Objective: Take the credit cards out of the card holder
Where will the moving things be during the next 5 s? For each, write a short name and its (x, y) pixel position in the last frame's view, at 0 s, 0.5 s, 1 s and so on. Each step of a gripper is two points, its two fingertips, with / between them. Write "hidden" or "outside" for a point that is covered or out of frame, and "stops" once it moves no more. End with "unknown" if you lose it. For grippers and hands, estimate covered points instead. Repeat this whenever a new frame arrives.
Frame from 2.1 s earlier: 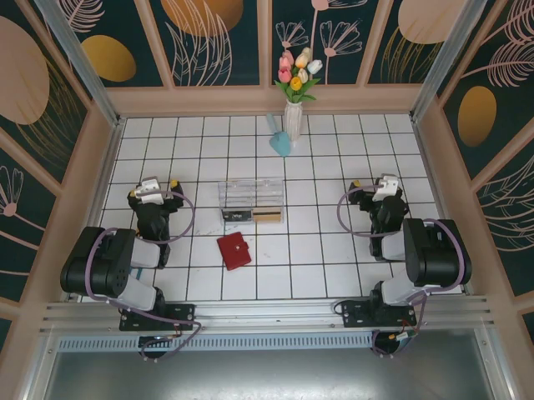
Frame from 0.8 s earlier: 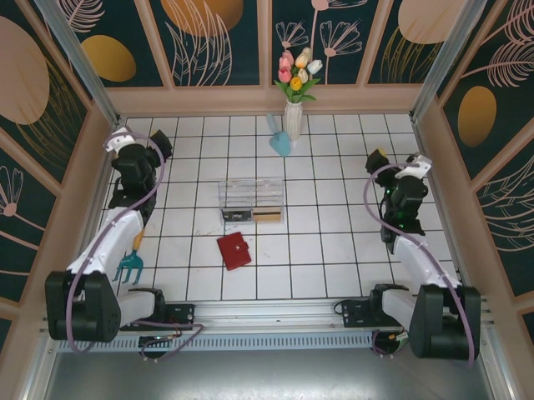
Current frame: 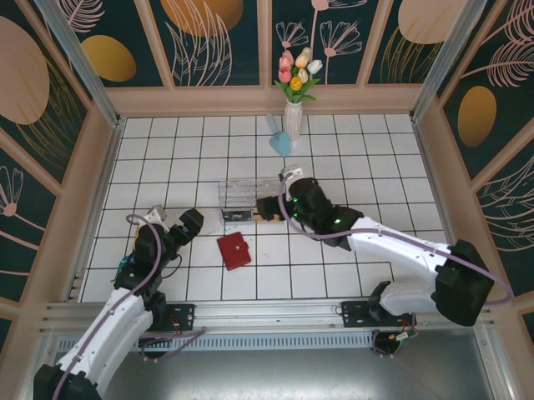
robot's left gripper: (173, 221)/(190, 206) (171, 230)/(187, 213) (170, 232)/(186, 214) (172, 233)/(189, 216) (185, 230)/(196, 220) (202, 234)/(207, 229) (200, 233)/(206, 227) (200, 235)/(207, 229) (208, 237)/(214, 232) (212, 236)/(212, 235) (214, 232)/(214, 232)
robot's right gripper: (261, 199)/(289, 188) (235, 248)/(245, 240) (227, 255)/(236, 247) (233, 250)/(235, 249) (234, 249)/(234, 249) (228, 246)/(240, 236) (231, 250)/(241, 240) (233, 247)/(237, 242) (231, 244)/(232, 243) (231, 244)/(231, 244) (247, 240)/(247, 240)

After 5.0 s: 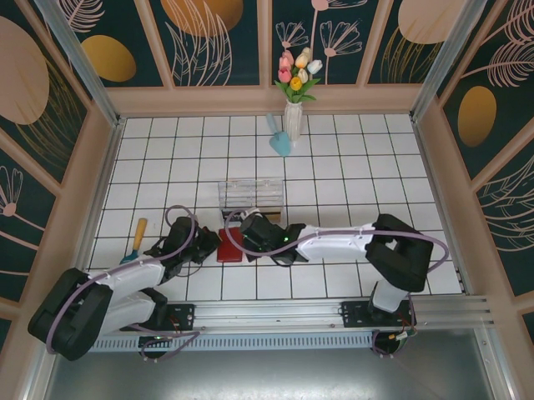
red card holder: (230, 245) (246, 246) (253, 246) (259, 244) (267, 243) (273, 243) (276, 244) stops
robot's left gripper: (213, 232)/(214, 232) (206, 224)/(214, 216) (206, 227)/(215, 220) (209, 226)/(216, 221) (240, 231)/(247, 228) (254, 231)/(263, 229) (279, 226)/(288, 225) (286, 225)/(289, 224) (278, 236)/(281, 236) (255, 230)/(267, 228) (254, 233)/(266, 231)
robot's right gripper: (248, 240)/(248, 240) (253, 228)/(253, 228) (253, 225)/(253, 225) (271, 222)/(272, 222) (305, 234)/(305, 234) (307, 236)/(307, 236) (305, 237)/(312, 237) (302, 232)/(309, 232) (296, 231)/(298, 231) (296, 237)/(298, 237) (296, 237)/(297, 237)

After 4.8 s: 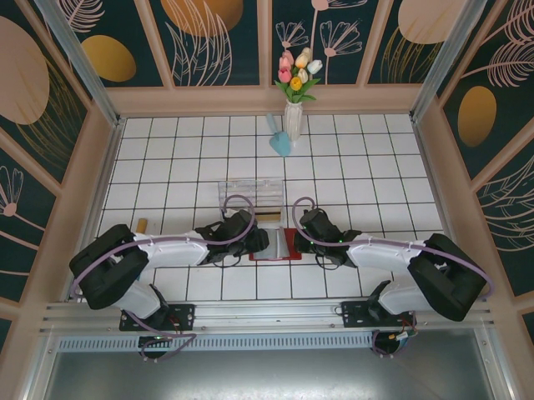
robot's left gripper: (250, 233)/(263, 231) (260, 234)/(272, 232) (260, 235)/(271, 233) (262, 234)/(273, 232) (270, 233)/(281, 232) (265, 229)/(278, 228) (263, 229)/(275, 228) (279, 227)/(285, 226) stops
robot's right gripper: (296, 237)/(297, 237) (296, 238)/(297, 238) (301, 235)/(303, 235) (304, 239)/(305, 239) stops

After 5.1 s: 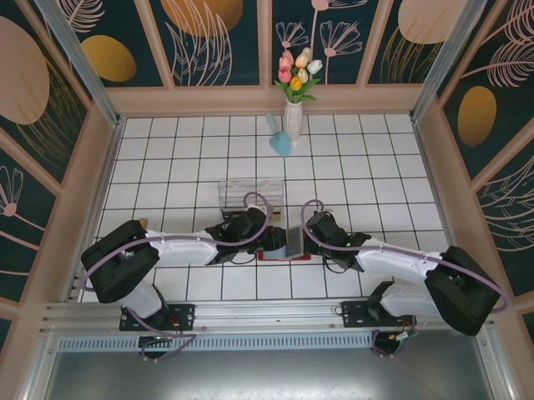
robot's left gripper: (277, 228)/(284, 228) (262, 231)/(265, 230) (259, 236)/(263, 236) (261, 236)/(265, 236) (261, 236)/(265, 236) (262, 236)/(265, 236) (258, 231)/(261, 231) (260, 237)/(264, 236) (260, 236)/(266, 235) (263, 228)/(267, 228) (268, 232)/(273, 232)
robot's right gripper: (307, 238)/(309, 238) (302, 238)/(309, 238) (298, 241)/(305, 241) (284, 238)/(291, 238) (279, 235)/(289, 235) (272, 238)/(286, 237) (279, 239)/(289, 238) (288, 242)/(289, 242) stops

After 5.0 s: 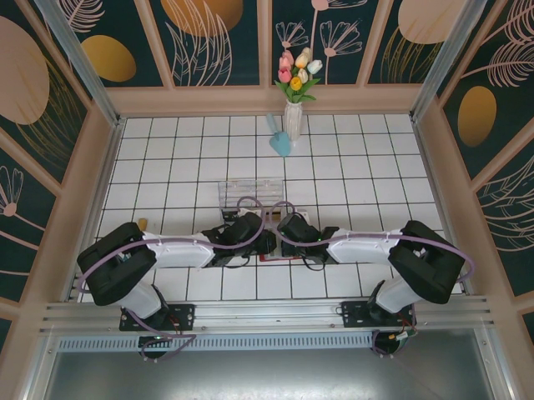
robot's left gripper: (269, 232)/(273, 232) (286, 227)/(291, 227) (267, 226)/(271, 226) (264, 235)/(268, 235) (266, 234)/(270, 234) (268, 234)/(272, 233) stops
robot's right gripper: (287, 241)/(288, 241) (303, 227)/(306, 227) (295, 234)/(299, 234) (284, 239)/(288, 239) (292, 236)/(295, 236) (302, 237)/(306, 237) stops

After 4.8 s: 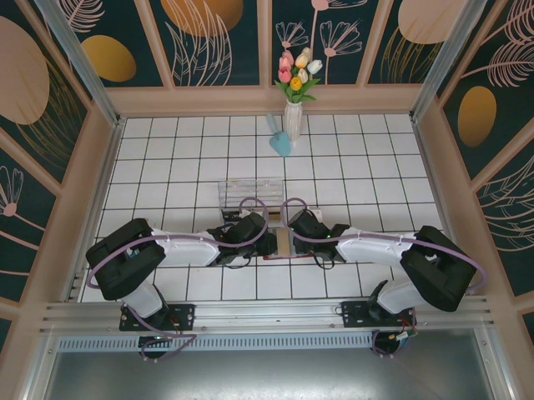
robot's left gripper: (267, 235)/(274, 234) (273, 234)/(280, 233) (290, 225)/(297, 225) (289, 225)/(294, 225) (288, 229)/(293, 229) (289, 229)/(295, 228) (286, 230)/(292, 228) (286, 229)/(293, 227) (287, 229)/(293, 228) (288, 230)/(291, 229) (286, 232)/(287, 232)
robot's right gripper: (299, 239)/(304, 238) (299, 239)/(304, 239) (307, 232)/(314, 232) (310, 231)/(315, 231) (309, 239)/(311, 239) stops

